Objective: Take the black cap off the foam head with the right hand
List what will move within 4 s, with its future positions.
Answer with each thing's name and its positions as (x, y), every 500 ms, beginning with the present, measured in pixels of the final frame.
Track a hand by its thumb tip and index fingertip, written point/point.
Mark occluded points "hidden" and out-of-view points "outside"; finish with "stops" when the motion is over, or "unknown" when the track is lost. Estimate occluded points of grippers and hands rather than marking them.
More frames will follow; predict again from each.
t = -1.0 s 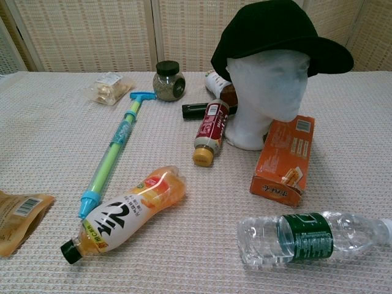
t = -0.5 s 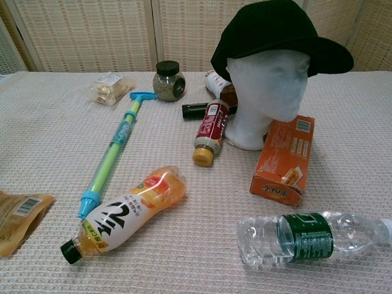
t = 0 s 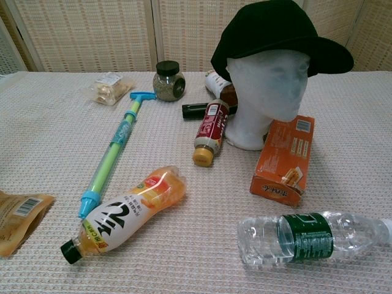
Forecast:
black baseball cap: (279, 38) (279, 38) (277, 42) (289, 29) (293, 17) (315, 21) (354, 47) (352, 98) (351, 113)
black five-fingered robot hand: outside (336, 81)/(331, 39) (337, 66)/(320, 44) (342, 31)/(328, 9) outside outside outside (381, 80)/(365, 72) (374, 64)/(353, 54)

